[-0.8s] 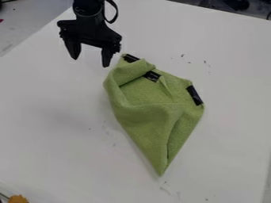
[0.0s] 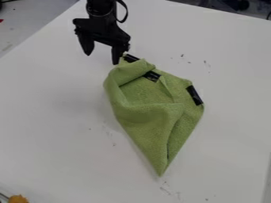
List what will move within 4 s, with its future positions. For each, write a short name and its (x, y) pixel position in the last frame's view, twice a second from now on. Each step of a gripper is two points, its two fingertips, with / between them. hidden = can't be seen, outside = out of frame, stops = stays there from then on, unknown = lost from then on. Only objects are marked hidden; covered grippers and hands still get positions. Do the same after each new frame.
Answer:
green cloth with black tape: (152, 108) (152, 108) (152, 108) (152, 108) (152, 108) (152, 108) (148, 106) (145, 105) (141, 103)
black robot gripper: (88, 55)/(115, 64) (108, 57)/(129, 65) (122, 60)/(137, 66) (126, 62)/(137, 65) (122, 59)/(146, 66) (123, 64)/(133, 67) (107, 66)/(116, 69) (91, 69)/(98, 70) (75, 71)/(81, 71)

